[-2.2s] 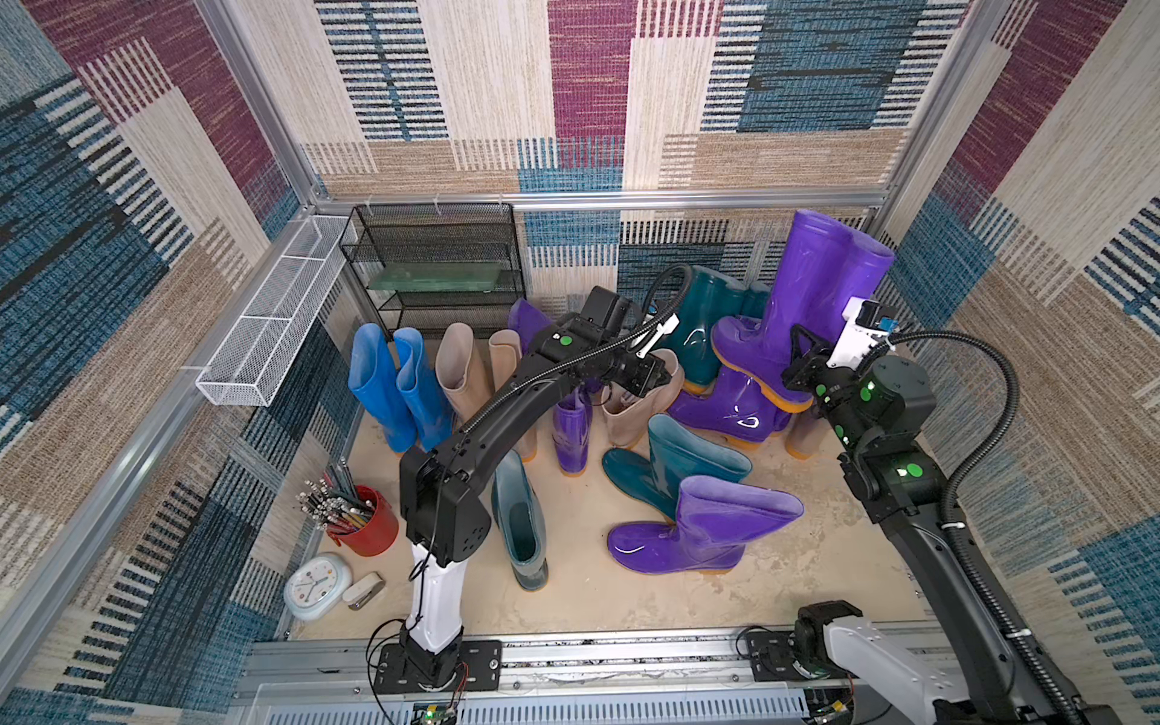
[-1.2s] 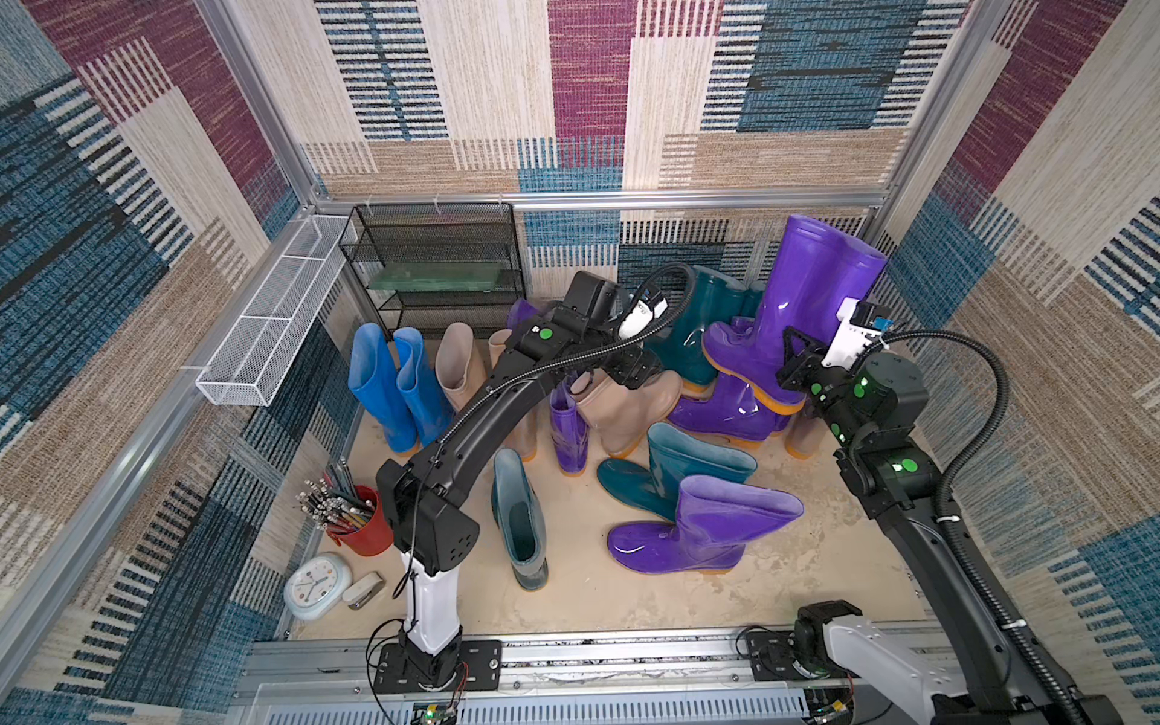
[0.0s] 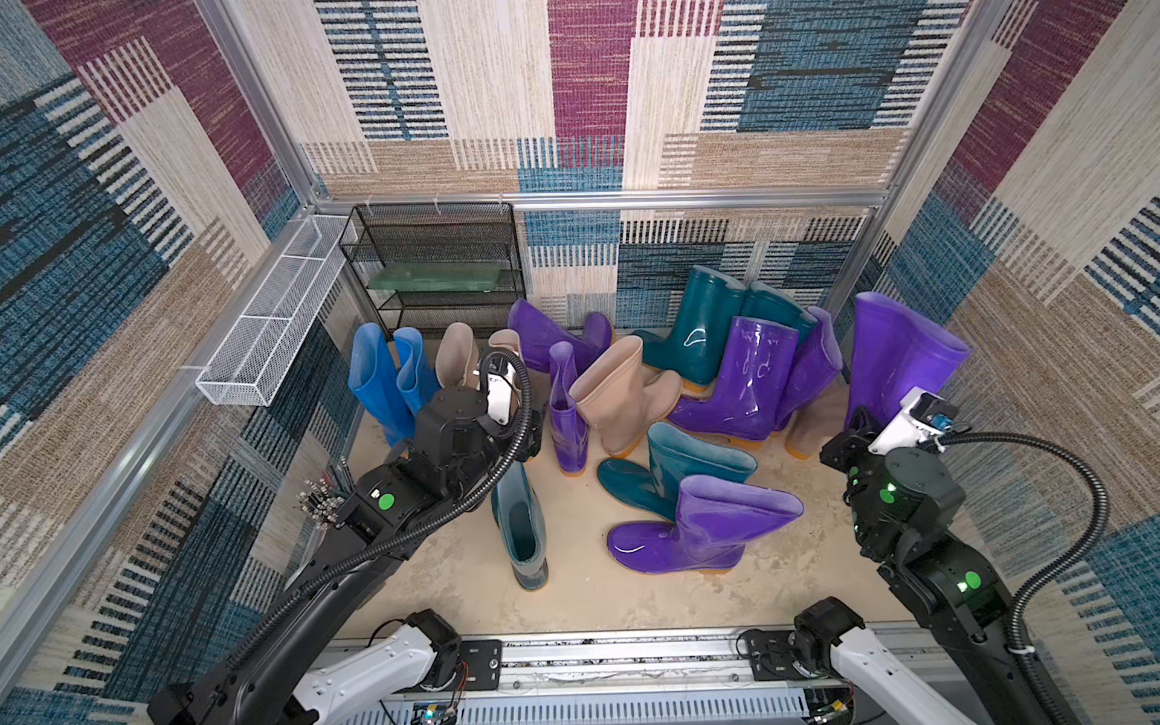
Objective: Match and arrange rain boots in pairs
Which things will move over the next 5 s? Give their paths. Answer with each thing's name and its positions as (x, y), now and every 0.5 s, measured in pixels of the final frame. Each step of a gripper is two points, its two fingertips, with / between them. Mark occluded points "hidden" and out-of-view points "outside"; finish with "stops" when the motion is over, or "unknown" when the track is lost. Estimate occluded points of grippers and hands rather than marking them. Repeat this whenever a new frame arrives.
large purple rain boot: (890, 384) (829, 425) (814, 444) (808, 463) (809, 494) (816, 517) stops
small teal rain boot: (520, 520) (520, 520) (520, 520) (520, 520) (520, 520) (520, 520) (520, 520) (520, 521) (515, 522) (489, 522) (470, 525)
large beige rain boot: (834, 402) (874, 433) (884, 440) stops
robot's left gripper: (505, 392)/(545, 403) (504, 397)/(545, 407) (510, 396)/(550, 407) (507, 397)/(547, 408) (505, 399)/(545, 411) (505, 400)/(544, 411) (511, 395)/(550, 407) (481, 436)/(522, 443) (496, 460)/(519, 465) (480, 459)/(483, 459) (459, 467)/(463, 467)
robot's right gripper: (856, 407)/(861, 410) (813, 437)/(818, 438) (793, 451)/(824, 467) (791, 431)/(833, 453) (801, 416)/(846, 440) (813, 395)/(865, 418) (825, 385)/(875, 414) (759, 353)/(811, 366) (658, 393)/(704, 370) (644, 444)/(680, 409) (654, 434)/(658, 430)

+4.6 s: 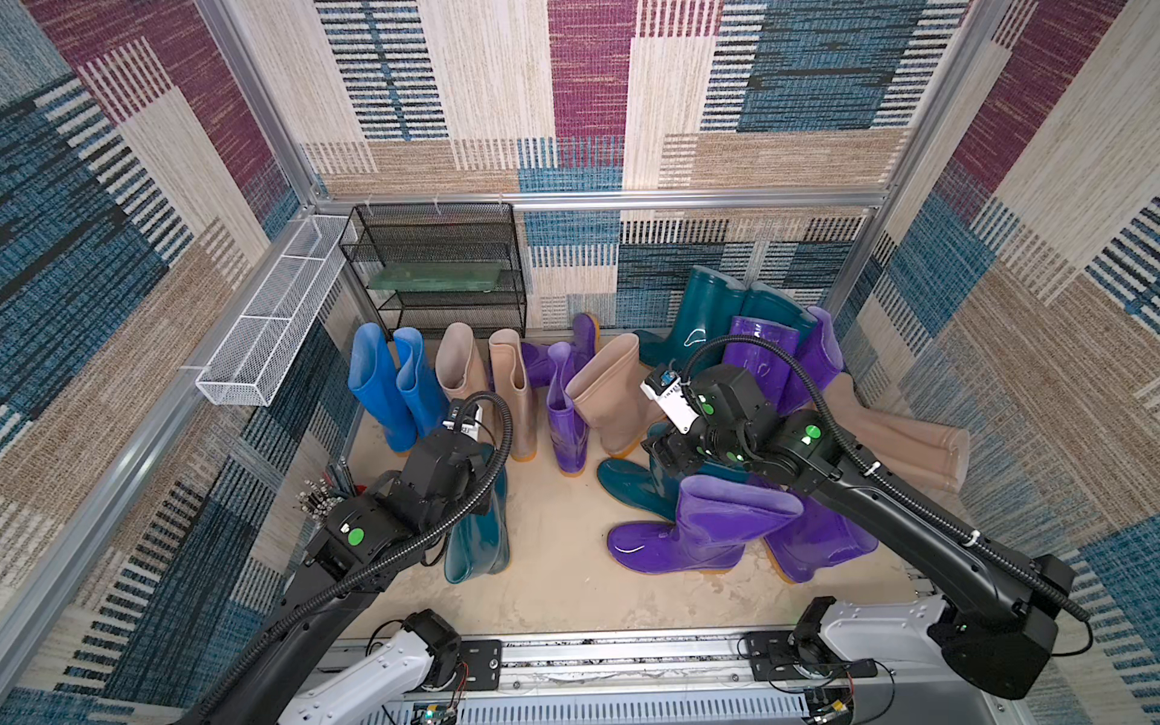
small teal rain boot: (672, 471) (658, 471) (643, 471) (610, 475) (564, 488) (546, 506) (523, 518) (520, 520) (512, 523) stops
robot's left gripper: (475, 459)/(478, 460) (454, 466)/(457, 467) (443, 466)/(468, 469) (450, 461)/(474, 464) (452, 458)/(476, 461) (454, 460)/(477, 464) (454, 460)/(481, 464) (451, 447)/(485, 452) (444, 434)/(480, 439) (442, 428)/(479, 433) (475, 400)/(510, 406)
robot's right gripper: (644, 445)/(677, 412) (652, 433)/(653, 432) (620, 439)/(623, 435) (602, 443)/(604, 438) (545, 439)/(549, 435) (518, 476)/(522, 473) (482, 454)/(501, 448) (511, 472)/(549, 442) (521, 574)/(537, 543) (488, 544)/(490, 540) (541, 425)/(584, 397)

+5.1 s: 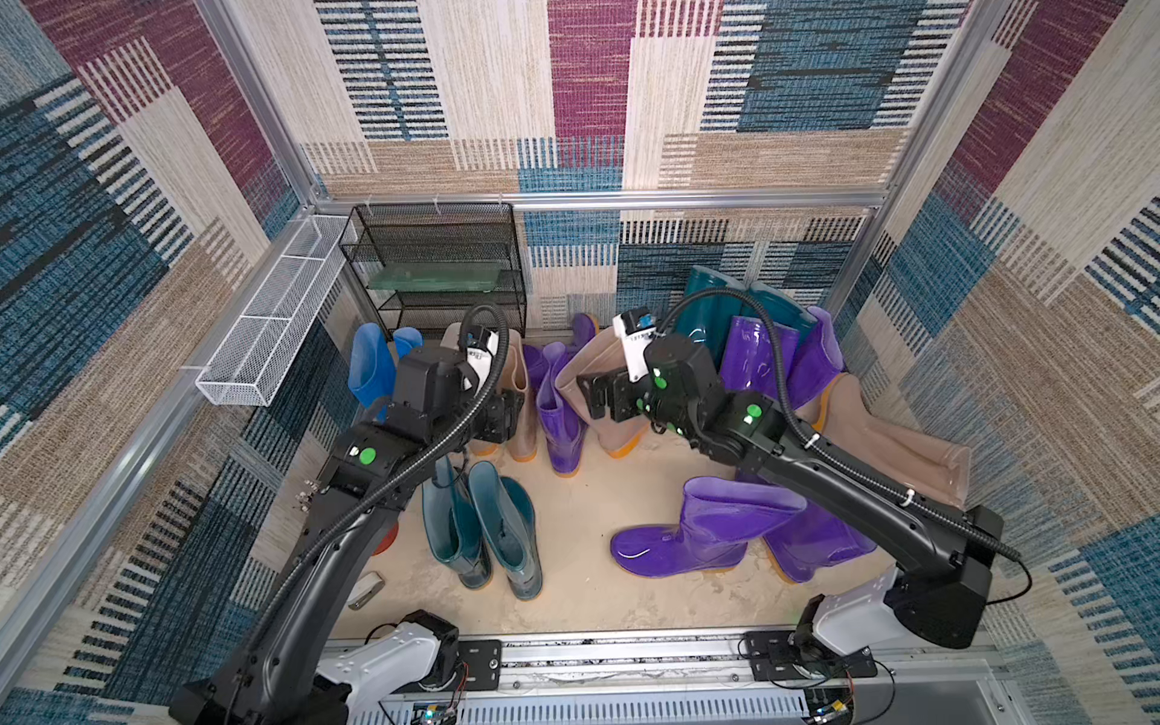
small beige rain boot: (614, 388) (618, 399) (625, 402) (589, 455) (578, 497) (572, 524) stops
small purple rain boot: (564, 355) (564, 355) (564, 355) (564, 355) (564, 355) (564, 355) (564, 355) (564, 355) (560, 353) (576, 333) (592, 313)
robot's left gripper: (489, 392)/(523, 398) (529, 386)/(560, 392) (541, 394)/(558, 399) (538, 392)/(554, 397) (532, 389)/(550, 393) (532, 384)/(555, 390) (526, 385)/(552, 392) (514, 389)/(542, 396) (511, 391)/(539, 397) (512, 389)/(540, 396) (511, 369)/(543, 376)
robot's right gripper: (576, 382)/(625, 365) (596, 331)/(622, 333) (621, 359)/(624, 359) (592, 397)/(595, 396) (540, 445)/(543, 444) (548, 440)/(575, 430) (594, 346)/(629, 343) (588, 347)/(622, 351) (577, 353)/(597, 357) (593, 350)/(602, 354) (627, 338)/(638, 344)

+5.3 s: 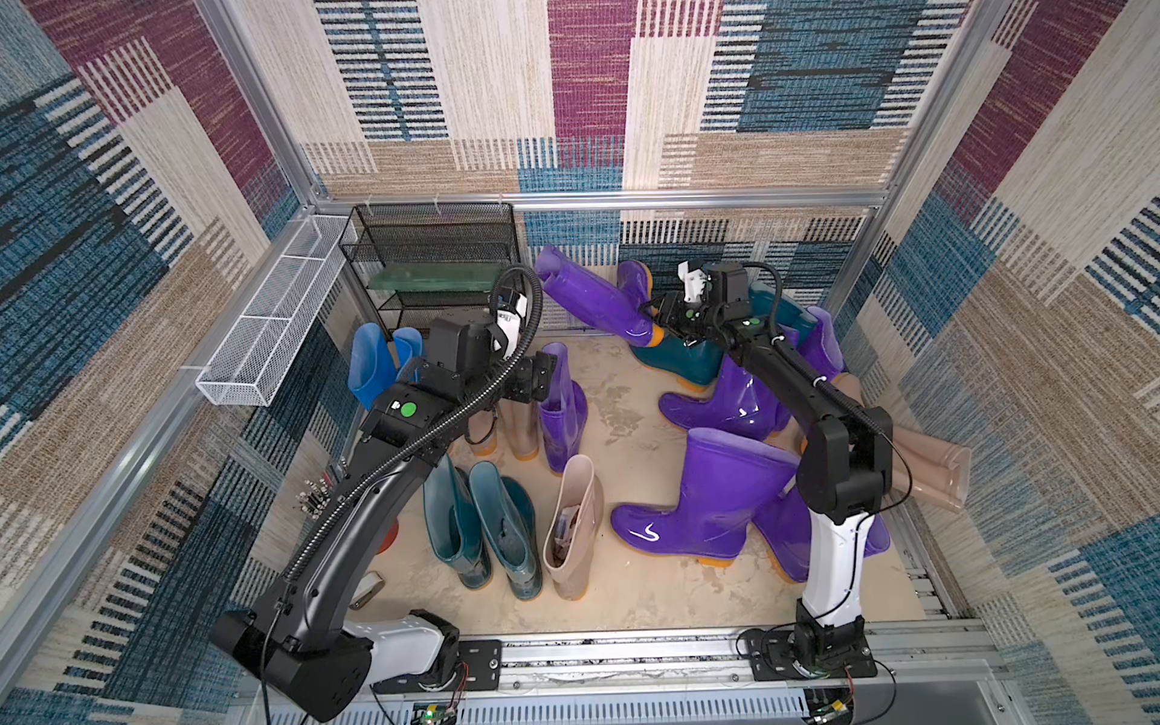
small purple rain boot: (602, 301) (605, 302) (608, 303) (611, 304) (661, 373) (638, 391) (631, 402) (634, 415) (634, 415) (634, 414) (633, 406)
robot's left gripper: (510, 351)/(554, 360) (512, 304)/(556, 286) (531, 315)/(561, 290) (606, 258)/(608, 257) (657, 328)/(660, 329) (648, 351)/(650, 352) (645, 376)/(653, 378) (638, 356)/(668, 364) (575, 344)/(614, 354) (548, 368)/(566, 372) (564, 359)/(567, 360)
robot's right gripper: (640, 308)/(649, 314) (638, 324)/(647, 330) (628, 321)/(637, 326) (640, 337)/(660, 347) (693, 349)/(717, 361) (704, 359)/(730, 371) (705, 362)/(732, 373) (713, 354)/(743, 364) (651, 365)/(691, 364) (629, 378)/(652, 377) (629, 359)/(632, 359)

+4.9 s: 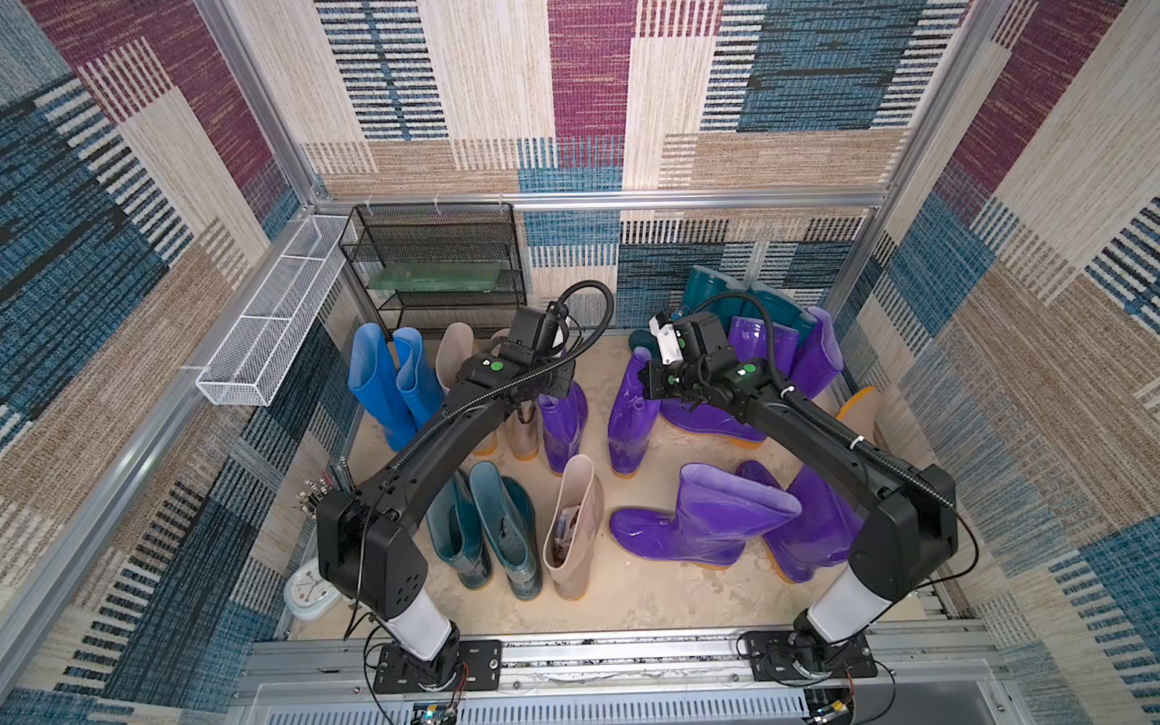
small purple rain boot: (633, 413) (636, 375) (650, 356) (657, 346) (652, 364) (647, 382) stops
small purple rain boot: (562, 410) (585, 388) (593, 384) (597, 378) stops
large purple rain boot: (703, 518) (703, 518) (703, 518) (703, 518) (703, 518) (703, 518) (703, 518) (702, 515) (695, 501) (688, 486) (685, 479)
robot's left gripper: (557, 368)/(559, 368) (582, 342)/(584, 343) (597, 342)/(599, 342) (585, 333)/(588, 332) (587, 336)/(590, 336) (594, 333)/(596, 333) (610, 335)/(622, 334) (579, 338)/(610, 339) (554, 363)/(586, 367) stops
robot's right gripper: (639, 376)/(640, 376) (643, 335)/(645, 334) (668, 311)/(671, 310) (664, 307)/(666, 306) (652, 338)/(654, 337) (639, 342)/(665, 334) (661, 369)/(704, 353) (654, 475)/(693, 443) (681, 467)/(682, 466) (678, 437)/(683, 436) (638, 412)/(674, 412)

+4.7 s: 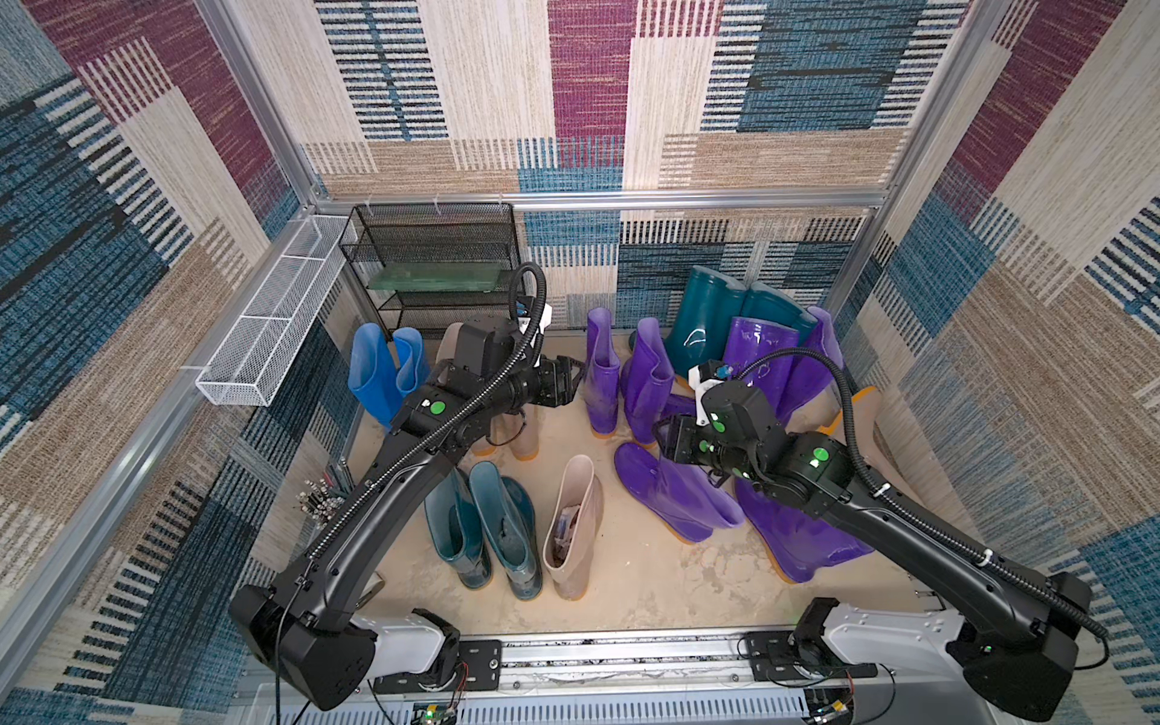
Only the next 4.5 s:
large purple rain boot: (685, 480) (685, 478) (683, 478) (653, 444) (622, 410) (596, 367) (593, 308) (588, 292) (595, 302) (575, 285)
robot's left gripper: (554, 364)/(585, 368) (554, 367)/(585, 371) (534, 381)/(568, 388) (527, 388)/(562, 395) (525, 381)/(561, 389) (517, 366)/(557, 380) (567, 363)/(614, 401) (579, 310)/(635, 340) (586, 292)/(590, 294) (566, 283)/(570, 285)
robot's right gripper: (653, 427)/(675, 430) (670, 436)/(714, 427) (676, 454)/(723, 439) (676, 468)/(683, 465) (648, 434)/(651, 432) (609, 347)/(613, 346) (609, 282)/(612, 283) (595, 278)/(598, 279) (624, 238)/(648, 251) (704, 235)/(727, 249)

